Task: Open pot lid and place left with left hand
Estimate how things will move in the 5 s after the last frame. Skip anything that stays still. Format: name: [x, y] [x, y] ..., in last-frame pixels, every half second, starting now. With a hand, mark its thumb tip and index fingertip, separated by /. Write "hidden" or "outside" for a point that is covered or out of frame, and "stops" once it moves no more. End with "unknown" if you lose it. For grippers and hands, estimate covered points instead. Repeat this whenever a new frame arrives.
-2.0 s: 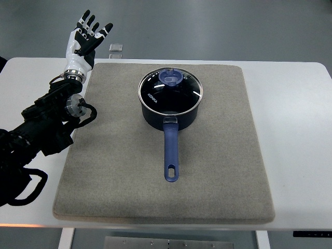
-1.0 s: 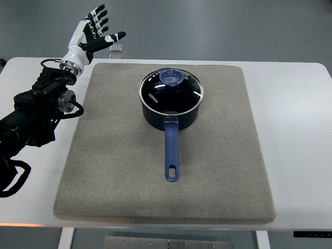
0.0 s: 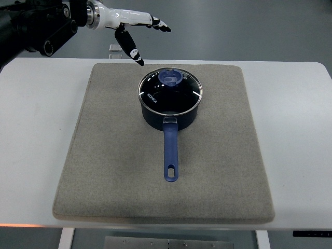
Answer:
black and white robot hand: [143, 65]/[170, 31] [150, 79]/[189, 57] [153, 77]/[197, 61] [148, 84]/[191, 72] [145, 87]/[187, 77] [142, 88]/[183, 77] [141, 87]/[183, 77] [140, 85]/[182, 76] [143, 88]/[183, 77] [147, 89]/[186, 79] [151, 89]/[189, 78]

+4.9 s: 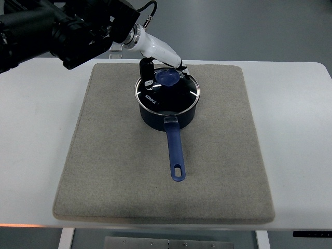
glass lid with blue knob: [167, 91] [167, 91] [167, 91] [167, 91] [164, 85] [159, 74] [129, 57] [93, 61] [85, 83] [89, 98] [98, 108]
black and white robot hand: [150, 90]/[188, 79] [154, 88]/[192, 77] [156, 87]/[185, 79] [156, 88]/[183, 80] [155, 82]/[180, 73] [153, 71]/[173, 63] [124, 54]/[141, 47] [88, 58]/[105, 51] [79, 80]/[96, 75] [83, 95]/[100, 90] [89, 107]/[107, 101]

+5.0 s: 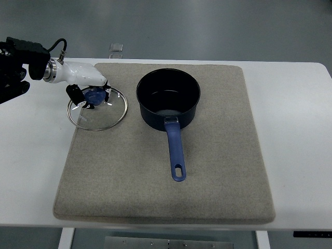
glass lid with blue knob: [98, 108] [103, 103] [99, 105] [107, 104] [110, 103] stops
black and white robot hand: [89, 107]/[106, 101] [95, 102]/[112, 95] [91, 106]/[108, 98] [100, 104]/[116, 97] [103, 107]/[129, 85] [107, 94]/[136, 63] [105, 41]/[107, 21] [69, 1]/[48, 0] [69, 0]/[46, 0] [89, 0]/[63, 0] [80, 0]/[55, 0]

